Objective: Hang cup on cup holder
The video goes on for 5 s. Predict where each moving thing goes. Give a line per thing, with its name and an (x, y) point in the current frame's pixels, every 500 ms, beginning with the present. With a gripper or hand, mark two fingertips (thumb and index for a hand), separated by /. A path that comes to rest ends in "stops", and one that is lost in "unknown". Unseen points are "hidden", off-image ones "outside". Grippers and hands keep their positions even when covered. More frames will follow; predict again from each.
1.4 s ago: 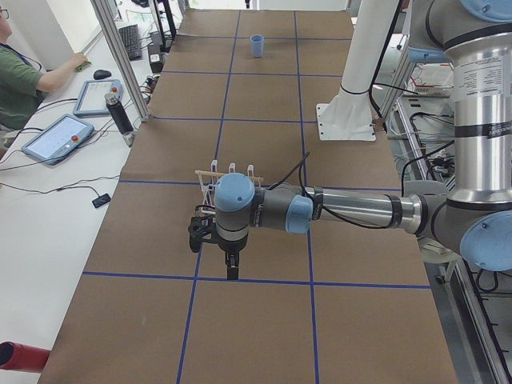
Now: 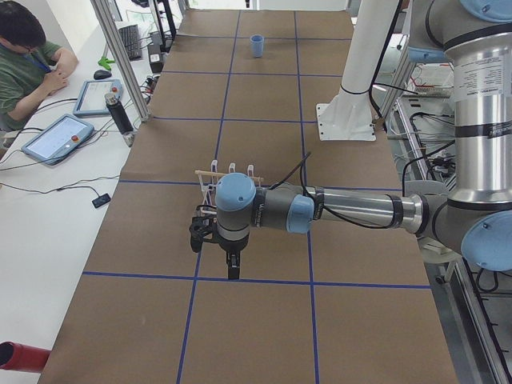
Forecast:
human hand on the right: (50, 73)/(48, 78) (49, 73)/(46, 78) (48, 73)/(45, 78) (47, 73)/(44, 79) (48, 74)/(44, 79) (48, 75)/(44, 81) (49, 80)/(46, 89) (50, 83)/(46, 94) stops
robot's left gripper: (232, 275)/(232, 247) (232, 274)/(231, 246) (230, 271)/(230, 243) (228, 268)/(229, 240) stops
robot's right gripper: (248, 8)/(248, 1) (247, 8)/(248, 1) (246, 7)/outside (247, 11)/(247, 4) (246, 22)/(244, 16) (248, 31)/(244, 25) (251, 36)/(247, 30) (255, 39)/(251, 33) (256, 42)/(252, 36) (255, 42)/(253, 40) (254, 42)/(254, 41)

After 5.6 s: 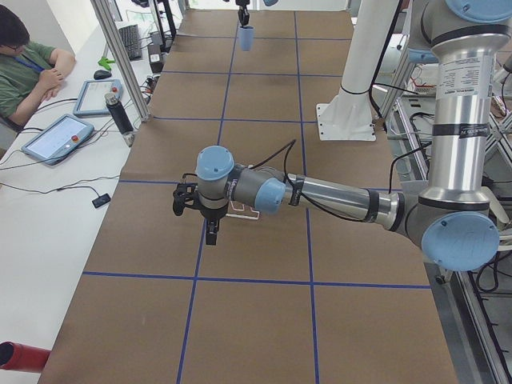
light blue cup: (246, 38) (246, 36) (246, 33) (257, 32) (271, 30) (279, 29) stops
robot's left gripper: (212, 242)/(216, 217) (205, 197)/(205, 172) (214, 135)/(211, 109) (233, 92)/(230, 66) (250, 59)/(246, 34) (261, 53)/(256, 30) (268, 51)/(262, 28) (273, 50)/(267, 28) (277, 48)/(271, 26) stops
robot's right gripper: (245, 34)/(245, 34) (238, 33)/(238, 33) (243, 33)/(243, 34) (257, 37)/(256, 37) (272, 39)/(272, 40) (275, 34)/(275, 35) (274, 34)/(273, 35) (274, 37)/(273, 38) stops

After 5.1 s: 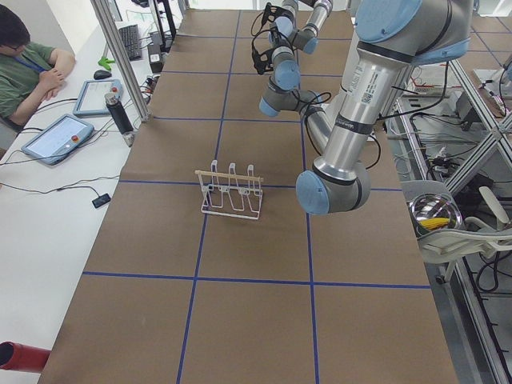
light blue cup: (282, 28) (282, 29) (277, 32) (255, 41) (240, 58) (234, 80) (229, 100) (224, 115) (214, 128) (204, 138) (203, 145)
robot's left gripper: (278, 44)/(274, 27) (279, 44)/(274, 28) (276, 47)/(272, 31) (256, 52)/(252, 35) (234, 68)/(233, 49) (225, 89)/(226, 70) (227, 103)/(231, 87) (222, 116)/(227, 102) (206, 127)/(211, 114) (196, 137)/(202, 125) (196, 145)/(202, 133)
robot's right gripper: (277, 39)/(276, 40) (279, 29)/(274, 45) (266, 23)/(259, 41) (239, 28)/(234, 41) (215, 27)/(211, 30) (207, 22)/(202, 17) (215, 22)/(209, 15) (224, 23)/(220, 17) (227, 22)/(225, 15) stops

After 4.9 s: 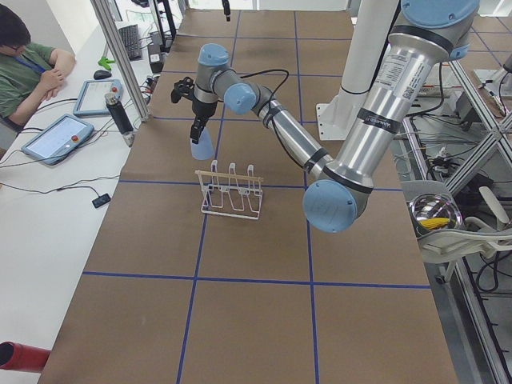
light blue cup: (202, 143) (206, 148) (210, 152) (214, 155) (214, 162) (218, 171) (218, 171) hidden hidden hidden hidden
human hand on the left: (57, 70)/(64, 77) (54, 70)/(62, 76) (58, 74)/(66, 79) (66, 81)/(73, 83) stops
human hand on the right: (50, 86)/(44, 98) (48, 84)/(44, 95) (39, 65)/(35, 70) (24, 34)/(19, 28) (22, 30)/(17, 22) (22, 37)/(20, 31) (18, 42)/(14, 33) stops
robot's left gripper: (195, 143)/(202, 131) (199, 147)/(206, 136) (204, 152)/(210, 141) (208, 155)/(214, 144) (208, 162)/(214, 151) (210, 171)/(217, 155) (198, 175)/(207, 159) (188, 173)/(197, 152) (199, 207)/(208, 183) (225, 275)/(230, 246) (222, 289)/(224, 259)
robot's right gripper: (228, 22)/(226, 16) (228, 22)/(226, 16) (228, 22)/(226, 16) (228, 22)/(226, 16) (228, 22)/(226, 16) (228, 22)/(226, 15) (228, 21)/(225, 13) (230, 20)/(227, 12) (240, 16)/(239, 9) (248, 13)/(248, 6) (248, 12)/(249, 6)

